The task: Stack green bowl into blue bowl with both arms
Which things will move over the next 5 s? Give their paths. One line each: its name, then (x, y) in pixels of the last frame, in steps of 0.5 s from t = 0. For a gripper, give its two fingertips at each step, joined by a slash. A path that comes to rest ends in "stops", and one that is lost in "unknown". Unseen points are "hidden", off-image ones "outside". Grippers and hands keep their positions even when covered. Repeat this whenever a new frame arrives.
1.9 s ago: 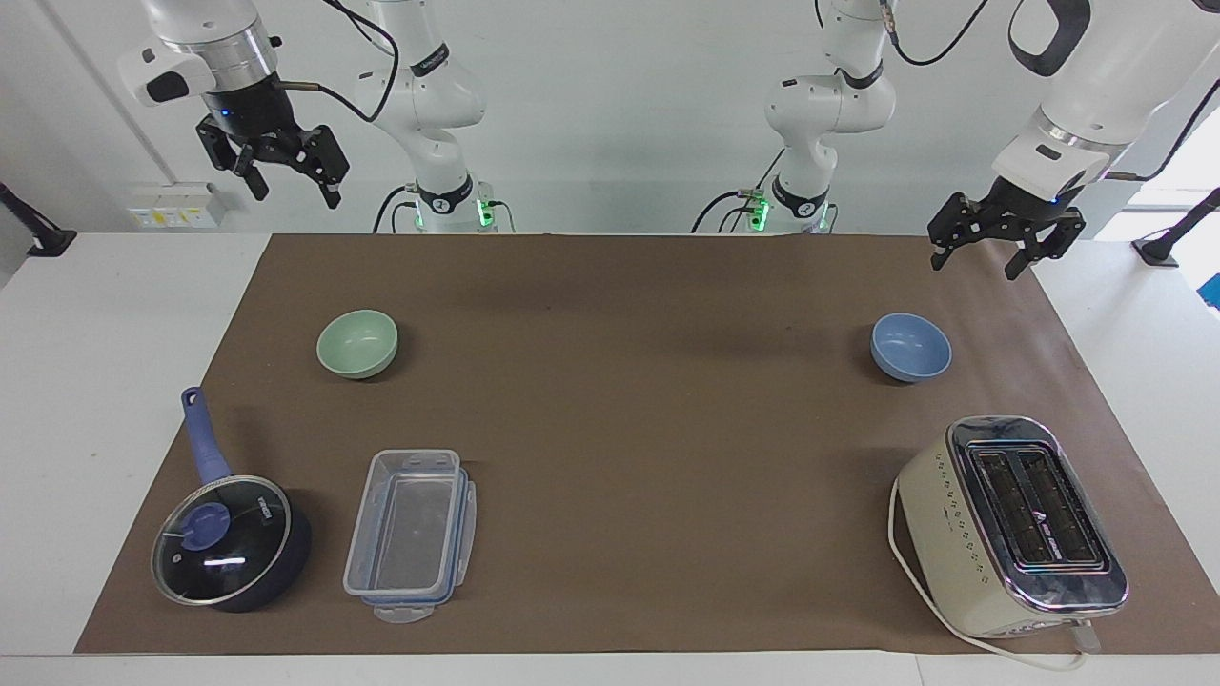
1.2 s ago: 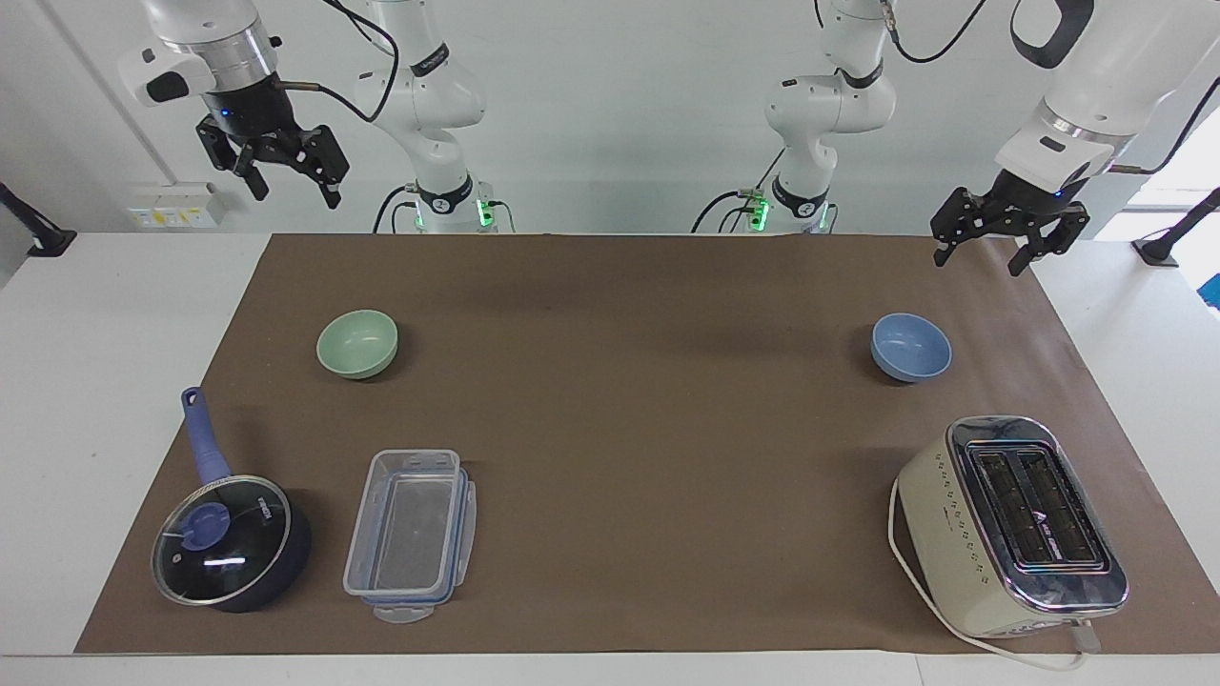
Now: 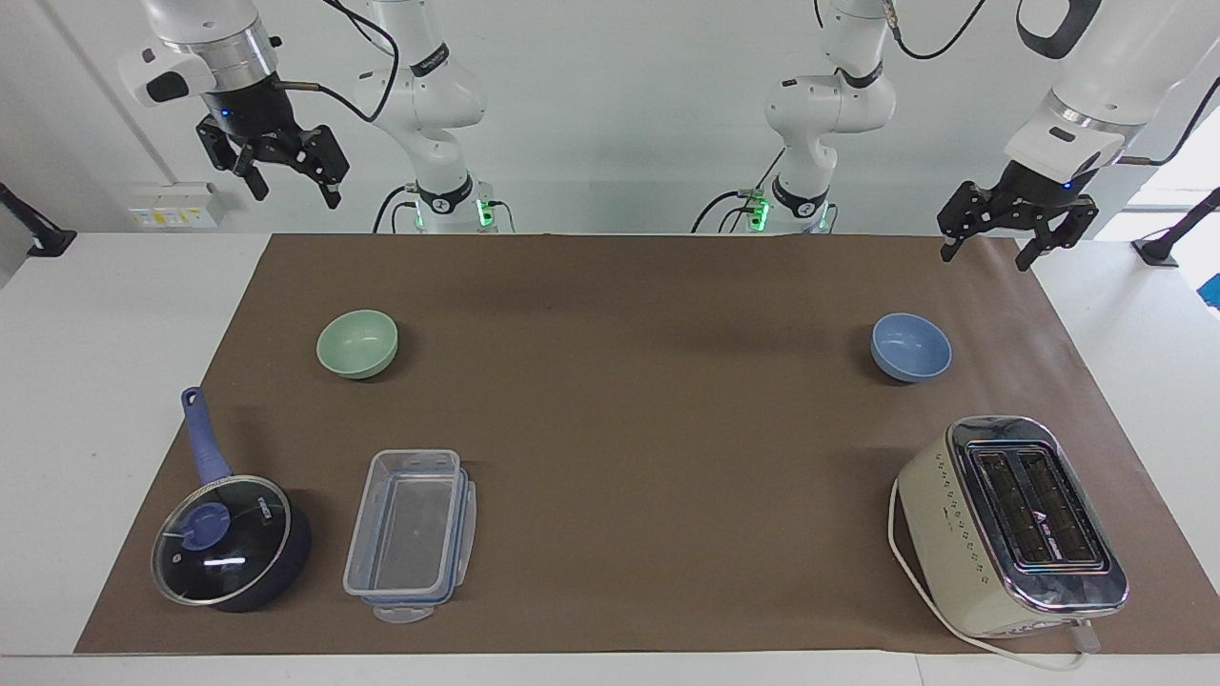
robot's left gripper: (952, 257)/(1022, 264) (955, 257)/(1025, 264) (966, 257)/(1035, 263) (976, 265)/(1045, 271) (969, 309)/(1031, 312) (946, 331)/(1002, 333) (937, 338)/(986, 342) (931, 339)/(974, 344) (931, 351)/(972, 355) (932, 359)/(953, 361) (938, 355)/(941, 355)

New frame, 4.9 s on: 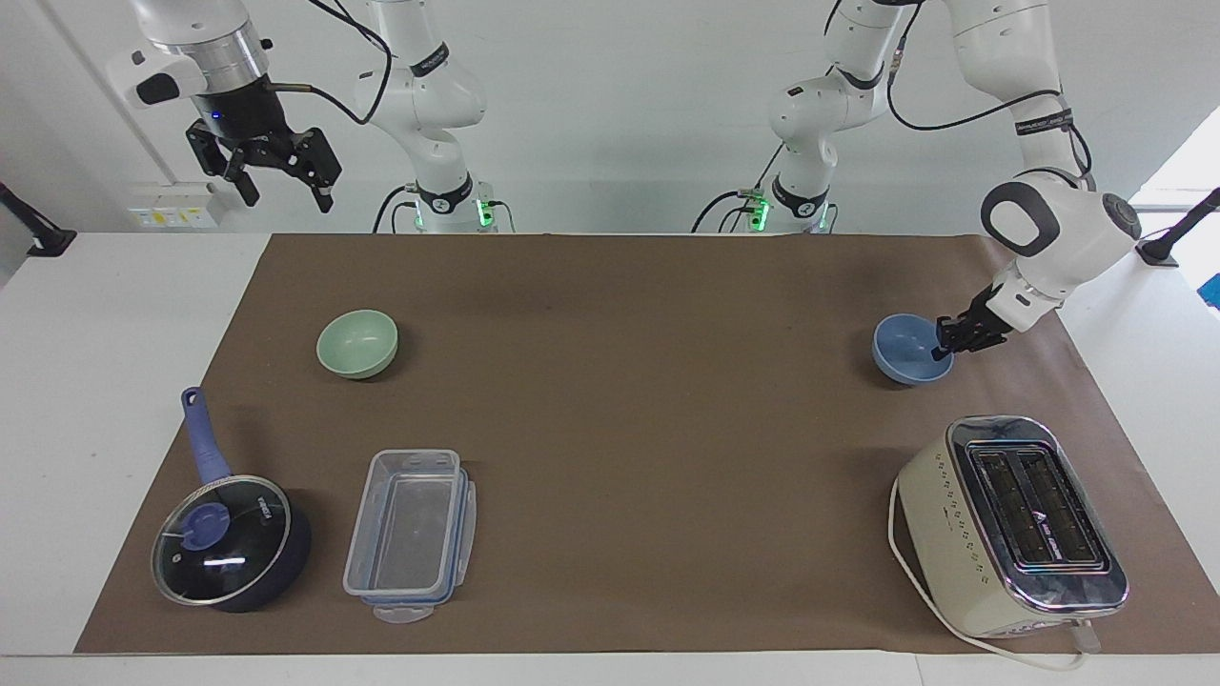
blue bowl: (913, 349) (891, 330) (791, 332) (694, 329) (639, 326) (627, 329) stops
green bowl: (356, 345) (356, 345) (356, 345) (356, 345) (356, 345) (356, 345) (356, 345) (356, 345) (356, 345) (355, 332) (396, 320)
robot's left gripper: (940, 358)/(942, 358) (921, 343)/(923, 343) (833, 340)/(835, 340) (704, 339)/(706, 339) (669, 333)/(671, 334) (647, 333)/(670, 337) (670, 337)/(719, 344) (795, 335)/(853, 340) (891, 309)/(955, 312) (932, 283)/(999, 285) (934, 276)/(1001, 281)
robot's right gripper: (256, 201)/(325, 207) (257, 202)/(325, 209) (257, 203)/(325, 209) (254, 208)/(324, 210) (251, 220)/(319, 222) (244, 262)/(309, 260) (272, 314)/(331, 309) (294, 340)/(347, 332) (306, 344)/(337, 339) (325, 341)/(328, 340) (347, 328)/(350, 327)

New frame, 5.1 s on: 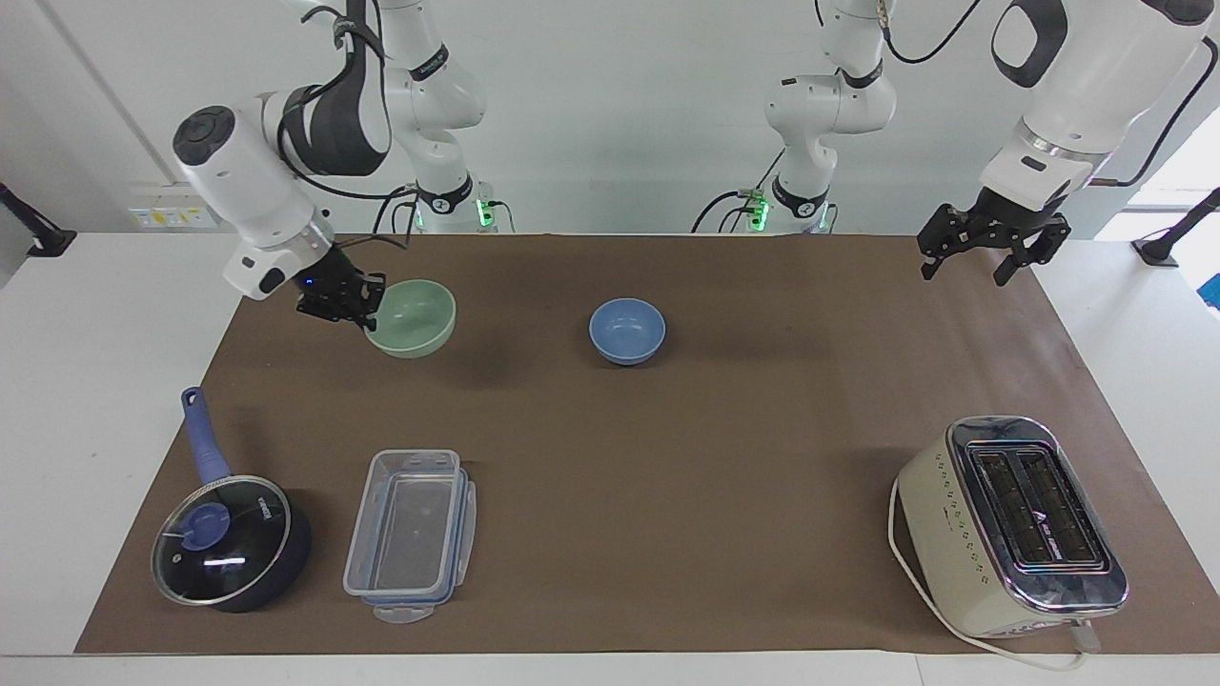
green bowl: (410, 318) (531, 302) (604, 301) (625, 305) (627, 308) (627, 316) stops
robot's right gripper: (373, 328)/(375, 327) (492, 310)/(494, 309) (569, 303)/(571, 303) (583, 311)/(585, 310) (590, 313)/(592, 313) (591, 321)/(593, 320) (590, 329)/(596, 329) (573, 328)/(618, 321) (487, 325)/(545, 323) (372, 282)/(432, 289) (286, 229)/(352, 235)

